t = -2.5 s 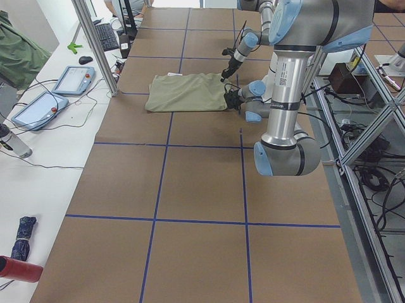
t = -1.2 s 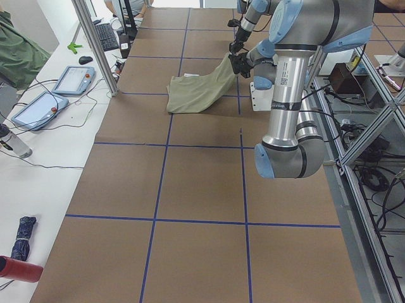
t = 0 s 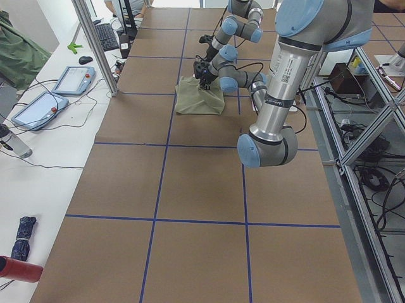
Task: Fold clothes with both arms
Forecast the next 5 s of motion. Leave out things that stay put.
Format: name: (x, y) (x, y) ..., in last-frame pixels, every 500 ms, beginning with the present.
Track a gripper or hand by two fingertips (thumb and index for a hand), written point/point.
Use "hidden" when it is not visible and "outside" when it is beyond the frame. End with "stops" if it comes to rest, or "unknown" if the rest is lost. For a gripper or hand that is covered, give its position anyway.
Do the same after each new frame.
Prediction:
robot's left gripper: (198, 88)/(198, 87) (187, 94)/(187, 94) (181, 97)/(181, 96) (179, 99)/(179, 99) (178, 101)/(179, 92) (179, 103)/(181, 90) (179, 104)/(181, 91) (180, 106)/(182, 93) (181, 109)/(181, 97) (178, 106)/(178, 103) (174, 108)/(174, 106)
robot's right gripper: (200, 72)/(201, 72) (191, 78)/(191, 78) (187, 78)/(187, 78) (186, 79)/(187, 78) (182, 79)/(188, 75) (189, 87)/(195, 80) (182, 86)/(188, 78) (167, 74)/(173, 65) stops

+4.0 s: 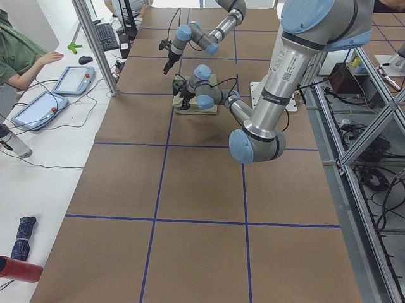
seated person's left hand: (59, 59)/(64, 56) (59, 59)/(64, 56) (59, 59)/(64, 56) (57, 60)/(62, 57) (54, 60)/(59, 57) (49, 59)/(54, 56) (45, 57)/(48, 57) (40, 56)/(42, 58) outside outside outside
robot's left gripper: (181, 109)/(181, 97) (178, 106)/(178, 103) (174, 108)/(174, 106) (171, 110)/(171, 110) (164, 113)/(164, 113) (157, 117)/(159, 110) (142, 136)/(152, 124) (141, 179)/(153, 163) (149, 214)/(158, 193) (156, 222)/(164, 200) (161, 224)/(168, 201)
robot's right gripper: (165, 75)/(171, 67) (166, 75)/(171, 68) (166, 75)/(171, 68) (166, 75)/(172, 68) (166, 75)/(172, 68) (166, 68)/(170, 61) (169, 37)/(168, 31) (184, 16)/(181, 10) (193, 6)/(191, 1) (196, 3)/outside (197, 3)/outside

